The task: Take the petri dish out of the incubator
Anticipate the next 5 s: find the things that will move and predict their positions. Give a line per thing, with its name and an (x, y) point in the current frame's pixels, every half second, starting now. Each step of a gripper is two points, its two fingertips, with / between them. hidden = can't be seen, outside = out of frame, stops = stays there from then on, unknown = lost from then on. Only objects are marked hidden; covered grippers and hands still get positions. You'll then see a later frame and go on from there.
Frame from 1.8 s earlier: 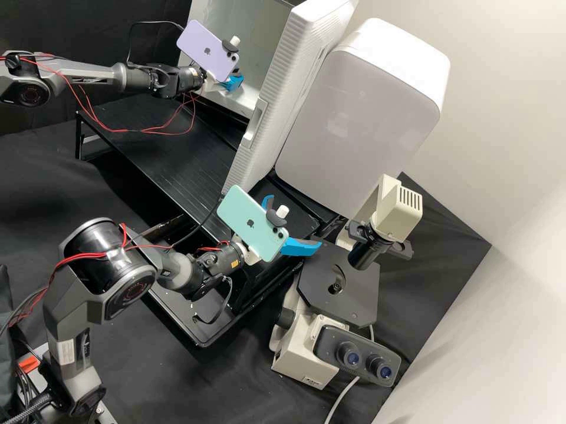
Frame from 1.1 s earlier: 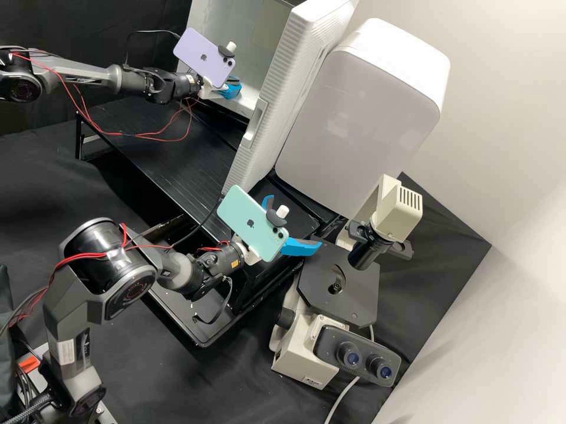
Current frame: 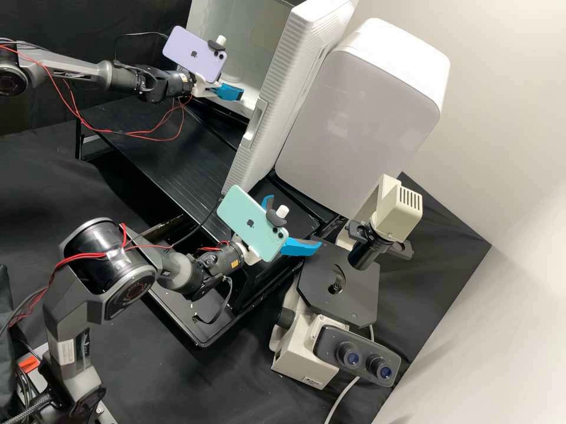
left gripper: (244, 91)/(237, 85) (249, 95)/(243, 89) (252, 92)/(245, 87) (254, 89)/(247, 84) stops

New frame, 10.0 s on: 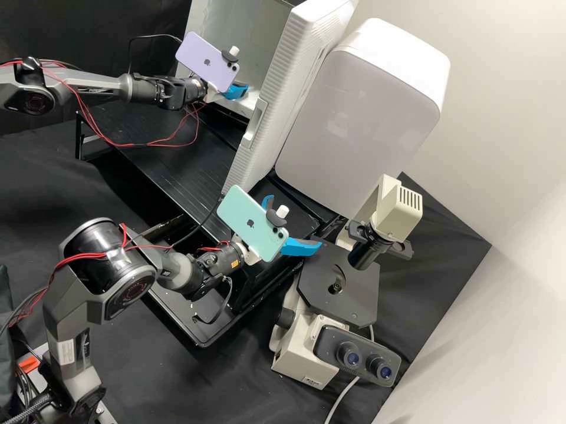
left gripper: (249, 87)/(241, 81) (248, 87)/(241, 82) (246, 90)/(241, 85) (246, 90)/(241, 85) (244, 90)/(238, 82) (249, 96)/(237, 81) (252, 99)/(238, 80) (255, 102)/(238, 77) (257, 104)/(239, 75) (261, 99)/(241, 71) (264, 97)/(247, 69)

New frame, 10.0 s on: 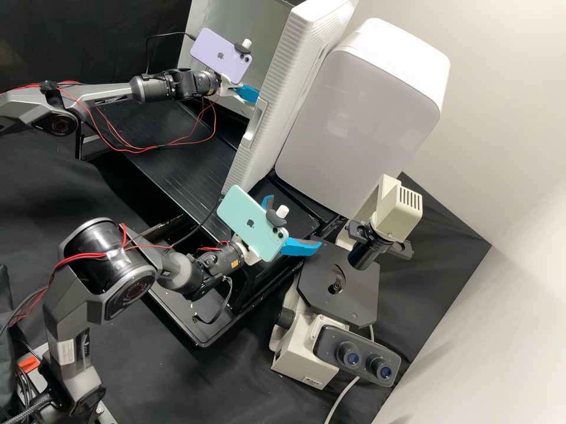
clear petri dish: (245, 89) (245, 89) (245, 89) (245, 89) (245, 89) (241, 94) (234, 99) (231, 104) (231, 105) (229, 114) (233, 130)
left gripper: (264, 96)/(246, 71) (263, 95)/(247, 72) (262, 92)/(248, 73) (262, 90)/(248, 74) (260, 92)/(245, 75) (253, 102)/(230, 79) (248, 107)/(223, 83) (240, 117)/(217, 90) (239, 120)/(217, 91) (236, 127)/(213, 96) (239, 147)/(215, 115)

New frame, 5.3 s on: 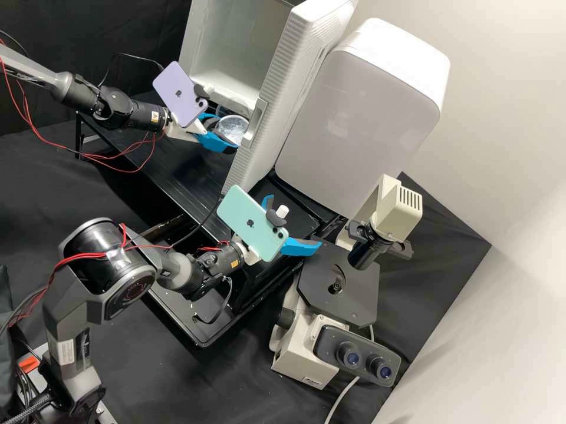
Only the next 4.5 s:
clear petri dish: (233, 130) (233, 123) (233, 116) (233, 112) (232, 111) (231, 113) (230, 118) stops
left gripper: (239, 147)/(215, 115) (240, 138)/(217, 107) (241, 130)/(218, 99) (242, 125)/(219, 96) (239, 125)/(219, 96) (239, 125)/(217, 95) (242, 129)/(216, 95) (244, 133)/(218, 96) (246, 130)/(221, 93) (247, 128)/(221, 93)

